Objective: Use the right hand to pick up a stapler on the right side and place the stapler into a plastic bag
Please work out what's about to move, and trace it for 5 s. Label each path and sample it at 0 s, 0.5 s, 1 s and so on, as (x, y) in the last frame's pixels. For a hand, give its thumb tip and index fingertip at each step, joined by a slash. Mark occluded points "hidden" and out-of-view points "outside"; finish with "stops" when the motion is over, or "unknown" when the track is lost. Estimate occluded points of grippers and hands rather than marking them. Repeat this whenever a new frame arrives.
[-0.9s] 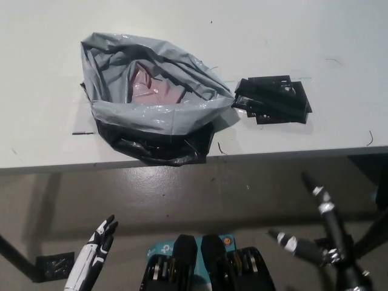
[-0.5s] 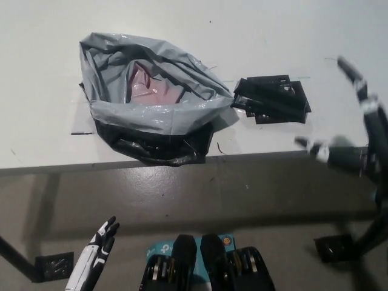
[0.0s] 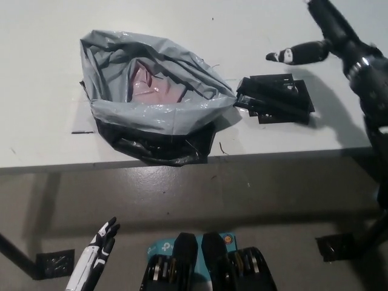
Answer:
black stapler: (272, 101) (272, 101) (272, 101) (272, 101) (271, 99) (264, 71) (212, 19) (147, 39) (139, 78) (149, 95) (154, 97)
left robot hand: (113, 238)/(115, 218) (115, 233)/(116, 211) (116, 233)/(118, 212) (116, 232)/(118, 210) (118, 230)/(119, 207) (119, 230)/(120, 207) (119, 231)/(120, 208) (119, 231)/(121, 210) (120, 231)/(121, 209) stops
right robot hand: (266, 58)/(290, 0) (258, 82)/(255, 30) (258, 113)/(255, 64) (262, 122)/(256, 79) (266, 113)/(270, 82) (253, 78)/(266, 55) (204, 28)/(216, 10) (143, 50)/(151, 26) (139, 88)/(142, 52) (147, 89)/(138, 39) (142, 20)/(151, 6)

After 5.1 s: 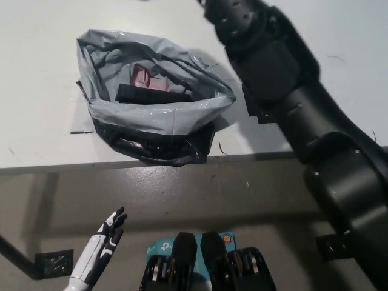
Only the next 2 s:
left robot hand: (121, 229)/(123, 207) (123, 214)/(125, 193) (121, 199)/(124, 178) (118, 212)/(120, 190) (116, 217)/(118, 195)
right robot hand: (140, 0)/(156, 0) (192, 33)/(226, 0) (270, 181)/(301, 108) (271, 215)/(300, 161) (270, 227)/(297, 180)

